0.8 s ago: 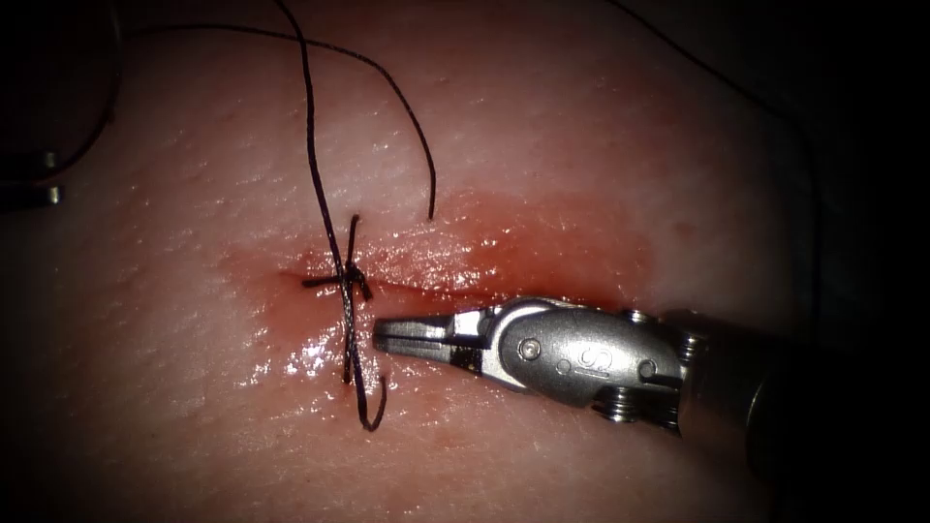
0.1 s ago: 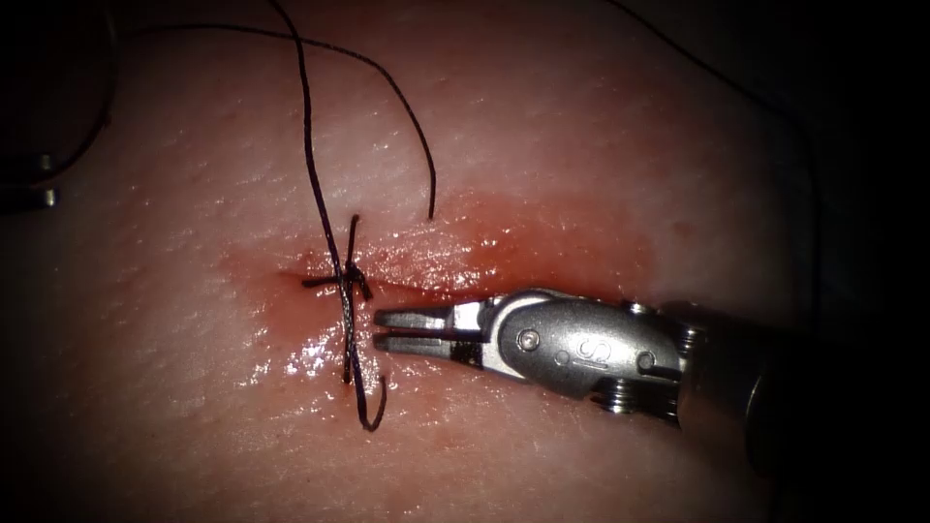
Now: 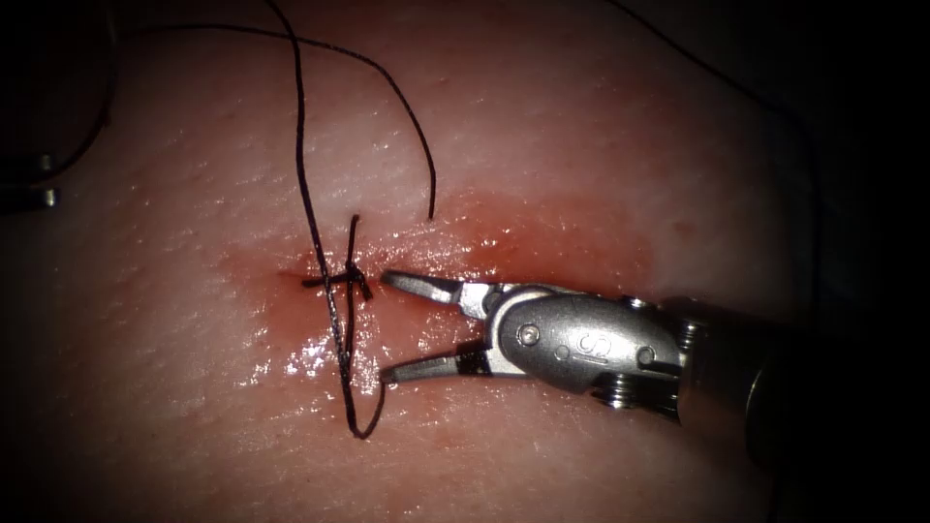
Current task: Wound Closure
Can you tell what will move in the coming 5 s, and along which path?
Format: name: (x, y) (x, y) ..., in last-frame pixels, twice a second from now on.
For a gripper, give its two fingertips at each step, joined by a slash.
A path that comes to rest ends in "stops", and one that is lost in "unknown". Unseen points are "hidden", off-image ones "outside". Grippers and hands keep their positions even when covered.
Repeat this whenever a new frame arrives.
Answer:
black suture thread: (365, 193) (368, 192) (368, 190) (366, 190) (363, 192) (369, 183) (357, 205) (347, 225) (336, 246) stops
left gripper: (52, 161)/(60, 196) (52, 161)/(60, 196) (54, 155)/(60, 190) (52, 155)/(58, 190) (41, 161)/(45, 196) (41, 164)/(45, 199) (55, 170)/(60, 205) (61, 173)/(65, 208) (67, 175)/(70, 210) (58, 175)/(61, 209) (45, 174)/(47, 208)
right gripper: (381, 276)/(382, 376) (411, 260)/(410, 359) (417, 299)/(416, 398) (373, 320)/(378, 418) (366, 323)/(369, 418) (379, 359)/(378, 375) (368, 418)/(366, 434) outside outside outside outside

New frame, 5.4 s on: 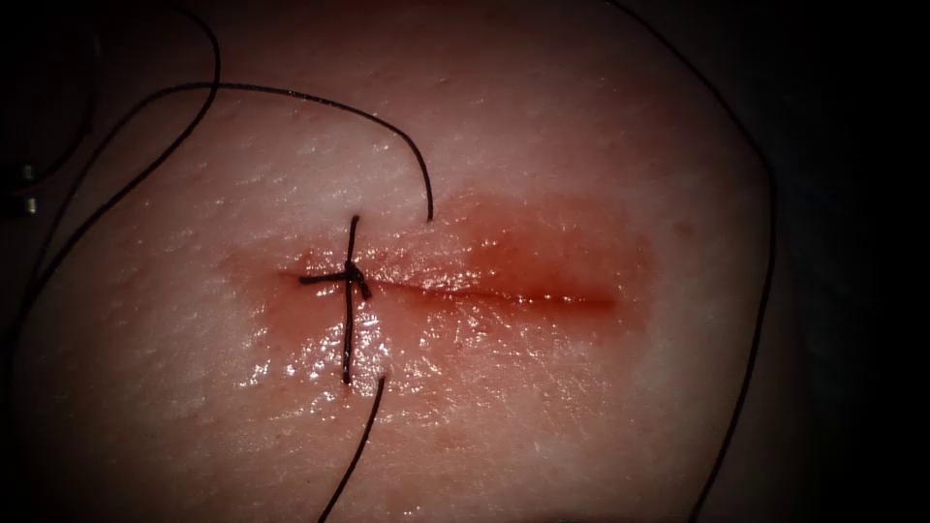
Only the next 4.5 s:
black suture thread: (331, 238) (331, 238) (329, 238) (325, 236) (321, 233) (326, 237) (336, 245) (346, 253) (368, 264) (384, 272)
right gripper: outside outside (439, 317)/(446, 411) (410, 343)/(414, 404) (381, 368)/(382, 397) outside outside outside outside outside

